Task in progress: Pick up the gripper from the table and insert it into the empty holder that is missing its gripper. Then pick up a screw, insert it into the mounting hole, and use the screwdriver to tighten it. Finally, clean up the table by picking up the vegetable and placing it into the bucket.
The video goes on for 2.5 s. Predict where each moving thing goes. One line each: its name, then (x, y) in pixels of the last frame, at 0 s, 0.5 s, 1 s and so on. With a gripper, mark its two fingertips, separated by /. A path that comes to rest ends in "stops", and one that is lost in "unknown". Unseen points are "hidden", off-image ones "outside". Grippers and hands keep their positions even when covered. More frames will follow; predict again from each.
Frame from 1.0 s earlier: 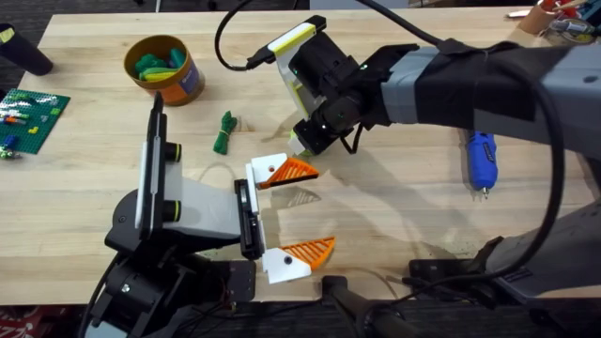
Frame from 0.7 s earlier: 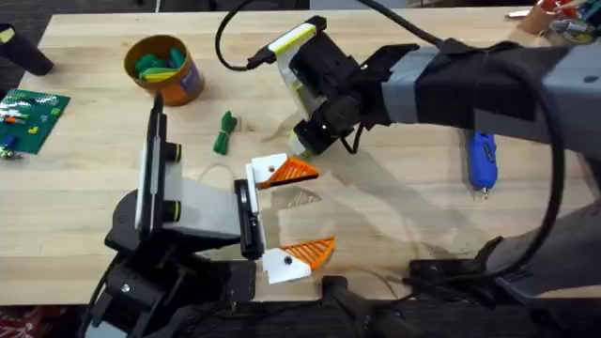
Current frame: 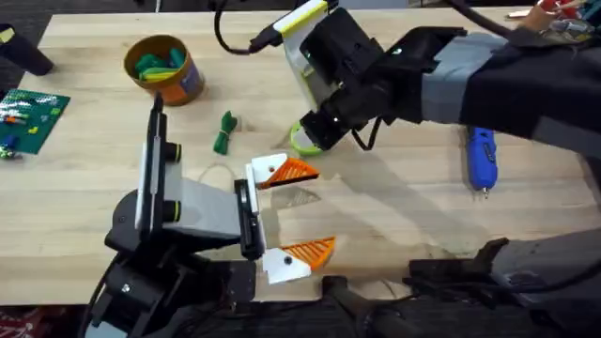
right gripper: (310, 147)/(308, 131) (316, 148)/(311, 129) (318, 151)/(313, 127) (326, 133)/(318, 111) (334, 116)/(324, 95) (338, 105)/(328, 85)

